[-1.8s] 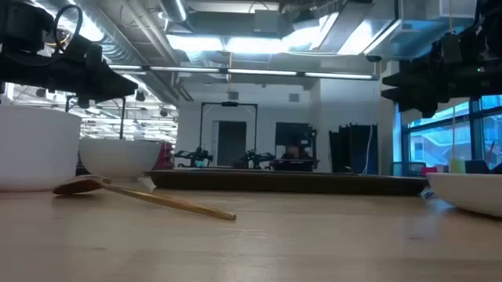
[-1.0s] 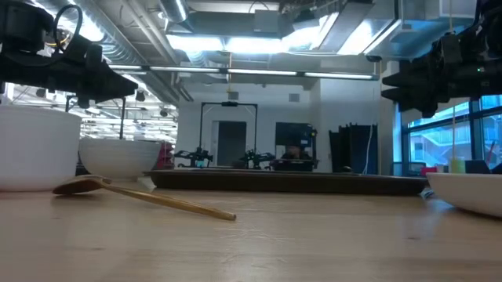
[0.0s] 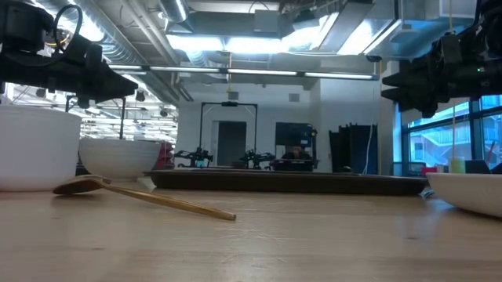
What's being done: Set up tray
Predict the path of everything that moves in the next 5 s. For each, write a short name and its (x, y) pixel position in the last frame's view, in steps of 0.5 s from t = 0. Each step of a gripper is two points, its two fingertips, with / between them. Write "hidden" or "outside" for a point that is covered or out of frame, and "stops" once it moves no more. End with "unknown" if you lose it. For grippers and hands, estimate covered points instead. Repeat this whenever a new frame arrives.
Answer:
robot's left gripper: (135, 93)/(138, 89) (135, 93)/(138, 89) (135, 93)/(138, 89) (135, 93)/(138, 89) (136, 91)/(139, 84) outside outside (134, 41)/(127, 26) (71, 70)/(70, 62) (83, 100)/(80, 99) (82, 106)/(68, 101)

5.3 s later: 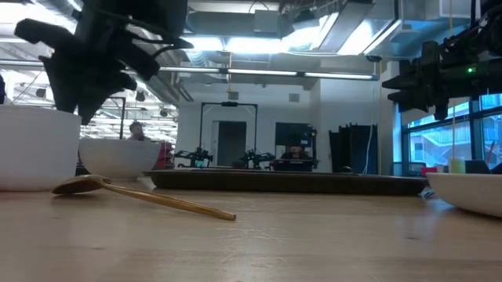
white mug: (28, 148) (38, 149) (94, 103) (150, 94) (187, 131) (202, 150) (209, 152) (213, 153) (214, 156) stops
robot's left gripper: (81, 124)/(64, 120) (85, 129)/(77, 128) (83, 103)/(83, 103) (196, 48)/(196, 48) (208, 113)/(208, 113) (206, 136)/(206, 136) (215, 139)/(215, 139) (216, 138)/(216, 138) (217, 145)/(217, 145) (219, 146)/(217, 145) (222, 136)/(219, 136)

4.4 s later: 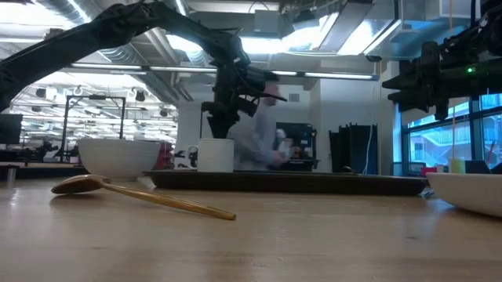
white plate: (493, 194) (493, 194) (493, 194) (493, 194) (493, 194) (493, 194) (493, 194) (493, 194) (493, 194) (483, 191) (400, 48)
robot's left gripper: (219, 146)/(217, 146) (222, 140)/(219, 140) (243, 78)/(243, 74) (250, 6)/outside outside outside (153, 2)/outside stops
robot's right gripper: (382, 87)/(387, 98) (382, 87)/(387, 98) (382, 74)/(383, 91) (398, 65)/(404, 80) (375, 56)/(381, 69) (392, 84)/(399, 95) (467, 109)/(466, 119) outside outside outside (415, 80)/(415, 80)

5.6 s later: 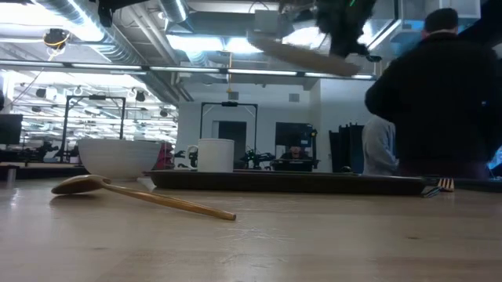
white plate: (303, 56) (305, 102) (307, 148) (308, 167) (309, 167) (308, 174) stops
robot's left gripper: outside outside (154, 5)/(154, 0) (153, 5)/(154, 1) (153, 5)/(154, 1) (153, 5)/(154, 1) (156, 8)/(156, 4) (157, 6)/(156, 3) (158, 9)/(158, 3) (161, 34)/(166, 22) (108, 97)/(121, 96)
robot's right gripper: (327, 71)/(327, 71) (316, 136)/(316, 136) (320, 159)/(320, 159) (322, 166)/(322, 166) (322, 166)/(323, 166) (323, 166)/(325, 167) (320, 130)/(323, 131) (309, 66)/(310, 72) (342, 52)/(343, 59) (347, 49)/(348, 58) (346, 46)/(346, 55)

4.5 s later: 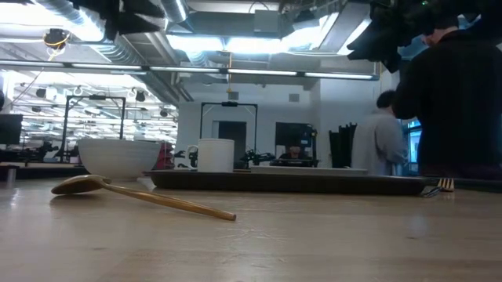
white ribbed bowl: (119, 159) (119, 159) (119, 159) (119, 159) (138, 136) (157, 112) (232, 59) (285, 61) (302, 131) (304, 141) (306, 151)
robot's left gripper: (161, 34)/(166, 22) (108, 97)/(121, 96) (103, 135)/(113, 136) (106, 154)/(114, 155) (108, 157)/(109, 157) (140, 111)/(141, 111) (217, 42)/(217, 42) (278, 72)/(278, 72) (285, 143)/(285, 143) (285, 158)/(285, 158) (277, 161)/(280, 159)
robot's right gripper: (347, 49)/(348, 58) (346, 46)/(346, 55) (345, 46)/(346, 55) (345, 46)/(346, 55) (345, 46)/(346, 55) (346, 46)/(346, 55) (345, 46)/(346, 55) (365, 75)/(368, 83) (374, 83)/(378, 91) stops

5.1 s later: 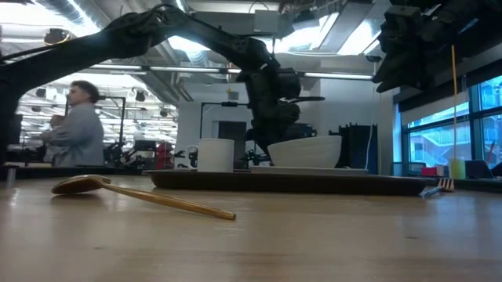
robot's left gripper: (274, 161)/(278, 159) (278, 157)/(282, 155) (284, 156)/(288, 153) (286, 140)/(291, 137) (256, 55)/(260, 52) outside (210, 88)/(210, 88) (206, 144)/(207, 144) (212, 146)/(212, 146) (210, 160)/(210, 160) (210, 151)/(210, 151)
robot's right gripper: (374, 84)/(378, 92) (374, 84)/(378, 92) (374, 84)/(378, 92) (374, 84)/(378, 92) (374, 84)/(378, 92) (357, 67)/(359, 75) (343, 60)/(344, 68) (338, 70)/(341, 78) (336, 80)/(339, 88) stops

